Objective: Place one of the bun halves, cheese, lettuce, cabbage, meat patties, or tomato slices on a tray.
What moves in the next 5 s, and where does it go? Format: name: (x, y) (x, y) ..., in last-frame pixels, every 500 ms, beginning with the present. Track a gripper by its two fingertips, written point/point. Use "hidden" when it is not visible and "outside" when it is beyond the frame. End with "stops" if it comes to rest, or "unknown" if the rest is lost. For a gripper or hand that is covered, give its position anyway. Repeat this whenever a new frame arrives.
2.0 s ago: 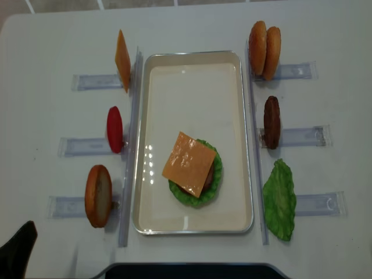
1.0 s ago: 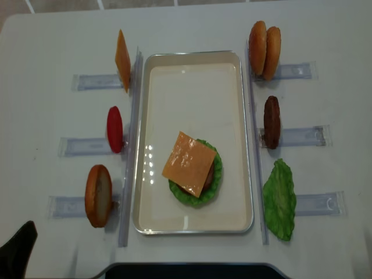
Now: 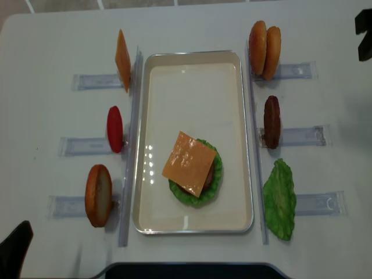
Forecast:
left gripper: (27, 221)/(0, 221) (20, 220)/(0, 220) (16, 220)/(0, 219) (14, 220)/(1, 219) (12, 220)/(2, 219) stops
right gripper: (360, 58)/(371, 63) outside outside outside outside (259, 16)/(282, 19) (256, 18)/(279, 21) (252, 20)/(275, 23) (251, 22)/(273, 24) (247, 36)/(270, 39) (244, 43)/(266, 45)

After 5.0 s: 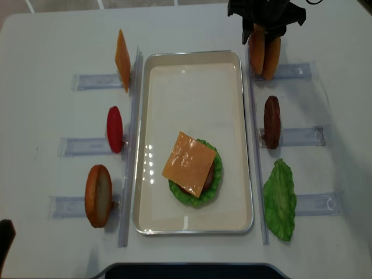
sesame top bun half: (256, 48) (255, 42) (255, 35) (253, 30) (230, 27) (224, 63) (204, 96) (179, 126) (175, 148) (185, 153) (183, 151)
right gripper: (244, 44)/(266, 46) (245, 36)/(265, 37) (247, 28)/(264, 29) (245, 21)/(262, 22) (221, 17)/(239, 17) (216, 56)/(233, 54) (196, 88)/(212, 88) (173, 119)/(187, 121) (169, 140)/(183, 143) (180, 144)/(193, 147) (178, 142)/(191, 145)

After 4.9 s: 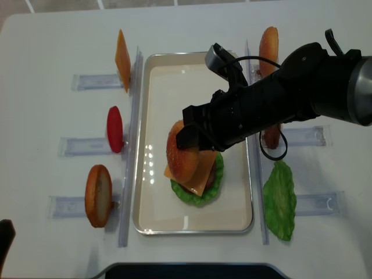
sesame top bun half: (183, 151) (184, 153) (184, 154) (186, 155) (190, 156) (194, 159) stops
right gripper: (178, 142)/(191, 145) (179, 144)/(192, 147) (179, 145)/(193, 148) (177, 145)/(196, 149) (177, 148)/(203, 153) (185, 151)/(207, 153) (193, 133)/(213, 134) (211, 98)/(232, 98) (267, 68)/(300, 65) (333, 64)/(363, 69) (360, 72)/(370, 77)

